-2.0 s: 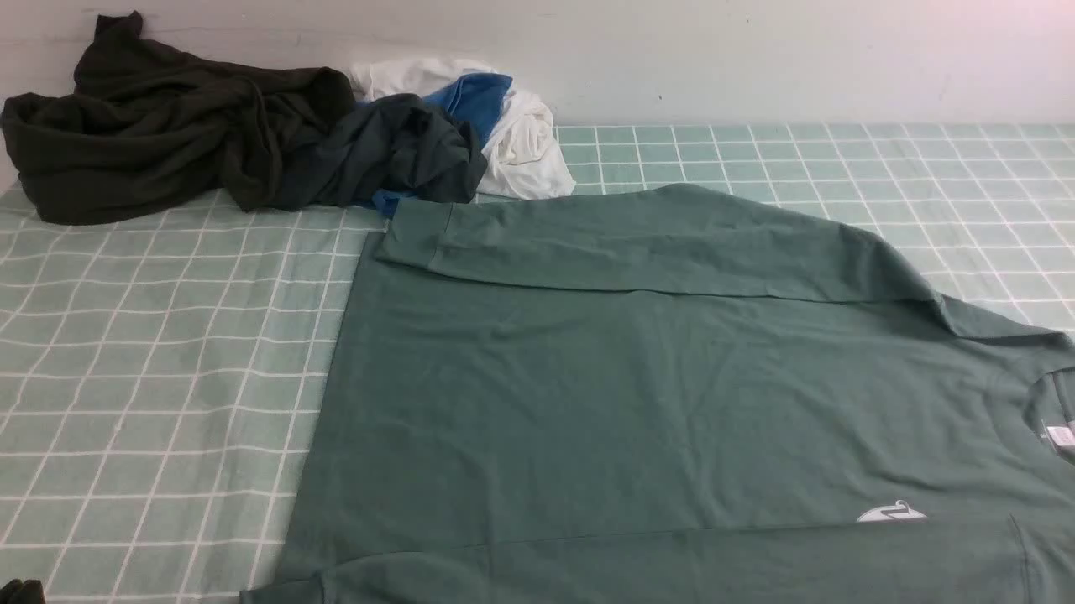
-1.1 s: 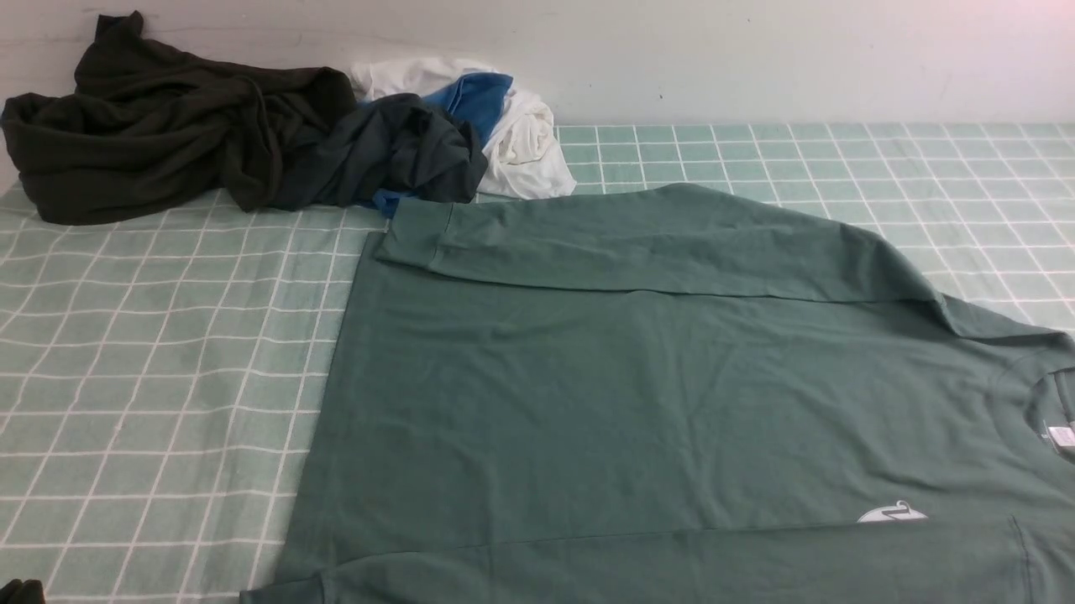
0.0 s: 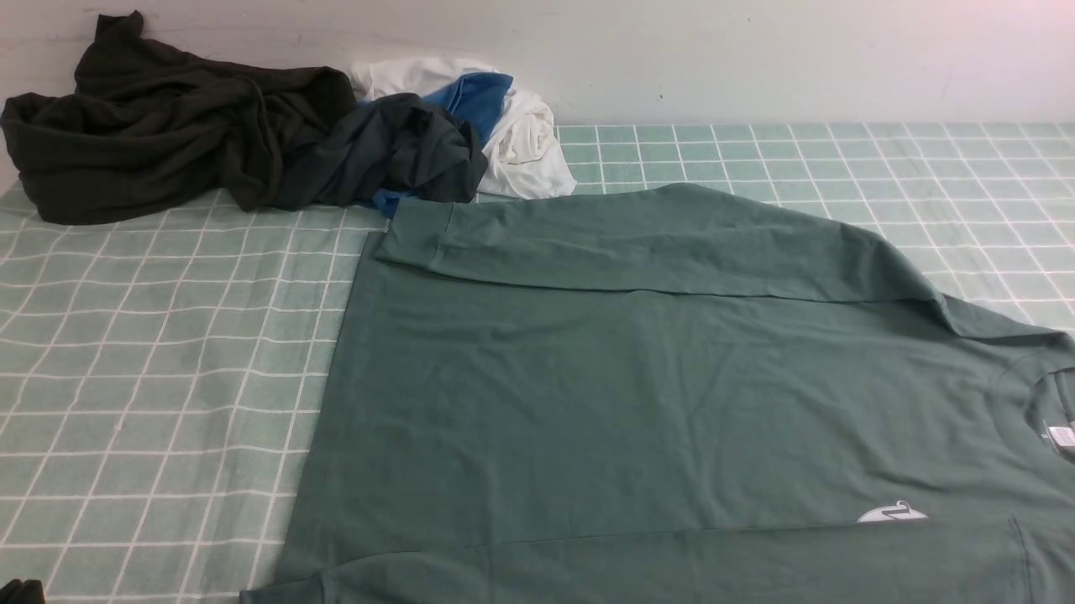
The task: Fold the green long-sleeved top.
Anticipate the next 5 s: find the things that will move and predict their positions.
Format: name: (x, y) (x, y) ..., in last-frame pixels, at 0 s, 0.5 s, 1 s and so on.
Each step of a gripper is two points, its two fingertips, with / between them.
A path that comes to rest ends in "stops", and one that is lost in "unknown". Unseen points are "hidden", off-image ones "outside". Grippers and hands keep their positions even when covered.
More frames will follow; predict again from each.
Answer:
robot's left gripper: (31, 600)/(32, 600) (81, 602)/(81, 602) (133, 585)/(133, 585) (83, 531)/(83, 531) (170, 529)/(189, 543) (319, 564)/(351, 602) (344, 591)/(348, 596) (400, 347)/(402, 349) (427, 280)/(430, 282) (378, 246)/(423, 268) (384, 244)/(428, 253)
robot's right gripper: outside outside outside outside (987, 567)/(988, 567) (983, 574)/(983, 574) (974, 552)/(974, 552) (983, 503)/(983, 503) (1021, 489)/(1021, 489) (1007, 484)/(1007, 484) (970, 503)/(970, 502)

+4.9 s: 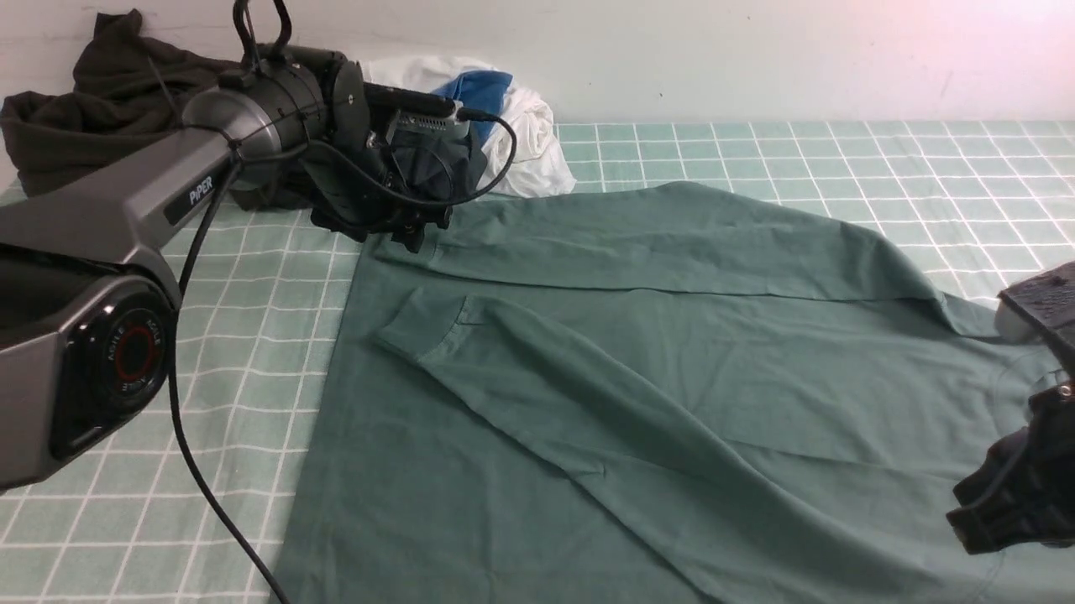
green long-sleeved top: (667, 419) (667, 419) (667, 420) (667, 429) (667, 439) (667, 440) (667, 440) (667, 440) (667, 440) (666, 440) (659, 444)
robot's left gripper: (378, 235)/(423, 245) (394, 251)/(426, 257) (409, 231)/(412, 231) (421, 169)/(425, 171) (380, 432)/(384, 434) (312, 514)/(352, 551) outside outside outside outside outside
robot's right gripper: (974, 503)/(974, 503) (968, 503)/(968, 503) (965, 499)/(966, 499) (968, 503)/(968, 503) (1031, 560)/(1031, 560) outside/(1037, 602) outside outside outside outside outside/(1002, 602)

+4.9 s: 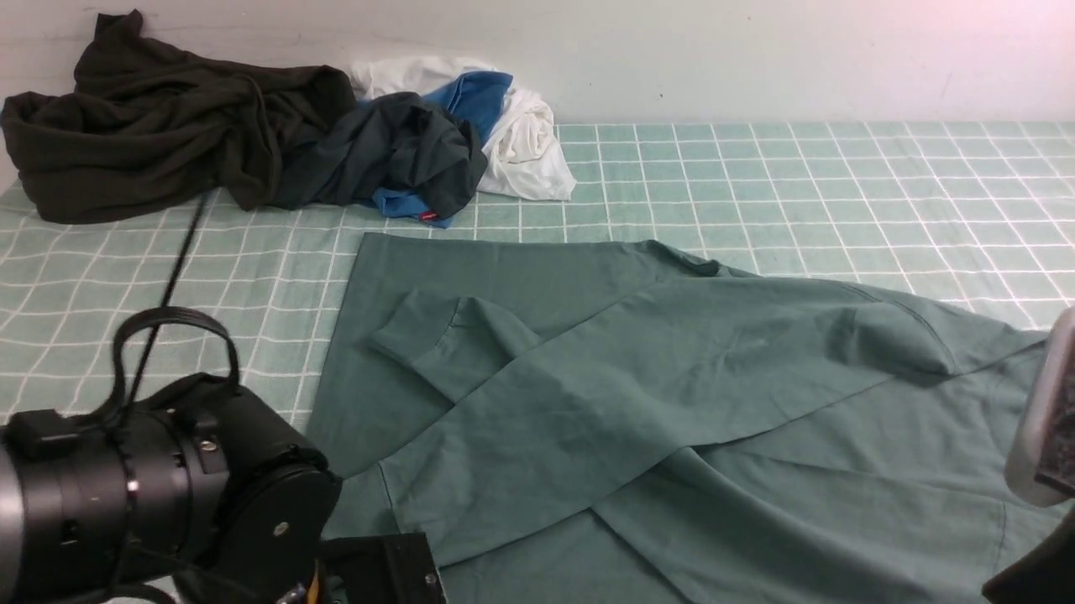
green long-sleeved top: (662, 443) (643, 455) (643, 455) (643, 455) (636, 407) (630, 360) stops
robot's left gripper: outside outside outside outside (266, 364)/(268, 366) (332, 233)/(333, 234) (324, 216)/(351, 241) (354, 229)/(367, 239) (382, 230)/(382, 230) (342, 415)/(342, 415) (310, 432)/(310, 432)
robot's right gripper: outside outside outside outside (867, 358)/(868, 356) (809, 275)/(810, 273) (779, 246)/(812, 225) (640, 328)/(664, 313) (793, 186)/(822, 176) (1036, 288)/(1073, 286) (1049, 391)/outside

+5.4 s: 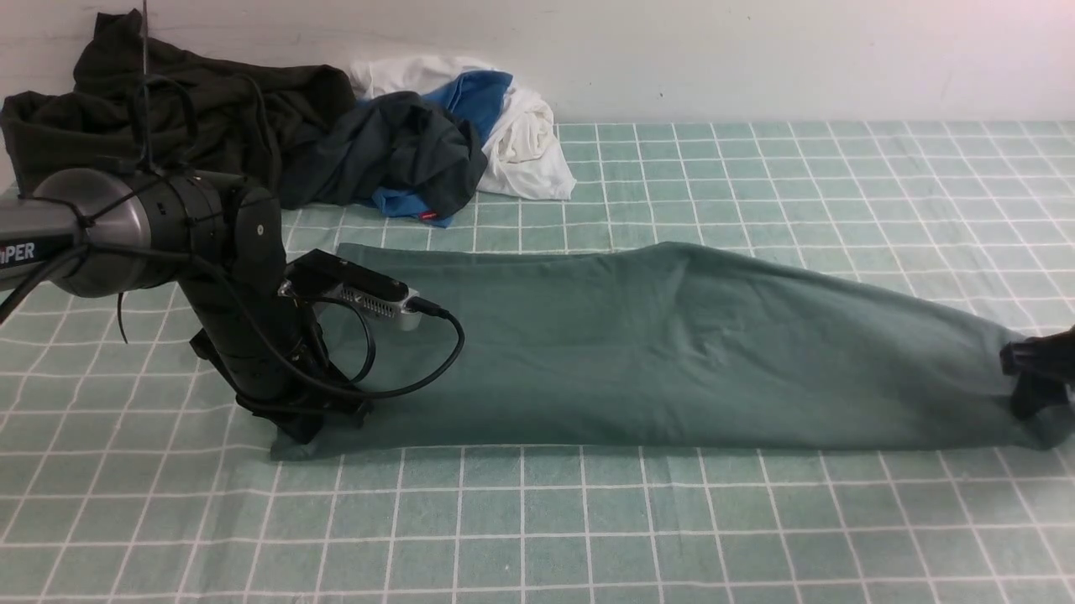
green long-sleeved top: (632, 352) (635, 351) (619, 334) (601, 335) (581, 348) (564, 359) stops
robot's left gripper: (310, 431)/(310, 432) (307, 424)/(307, 424) (195, 235)/(195, 235) (63, 260)/(63, 260) (1, 437)/(1, 437) outside outside stops
robot's right gripper: (1023, 413)/outside (1073, 386)/outside (923, 64)/(929, 62) (423, 276)/(429, 272) (430, 263)/(474, 228) (438, 317)/(476, 287) (514, 14)/outside (848, 119)/(869, 96) (1002, 353)/(1006, 344) outside outside

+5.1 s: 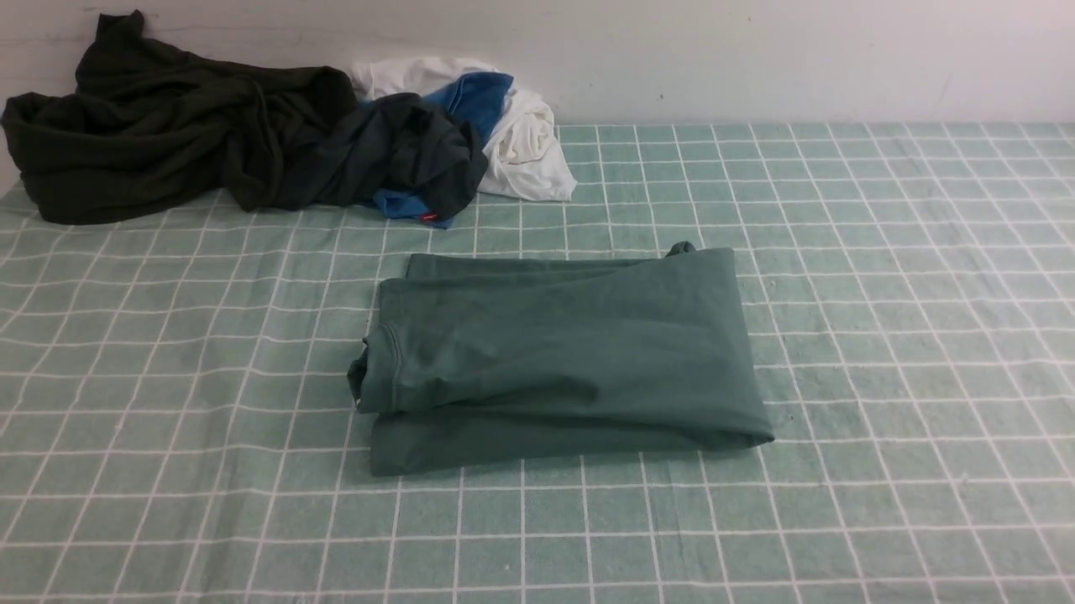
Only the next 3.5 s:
robot's left gripper: outside outside outside outside outside (40, 598)/(41, 598) stops

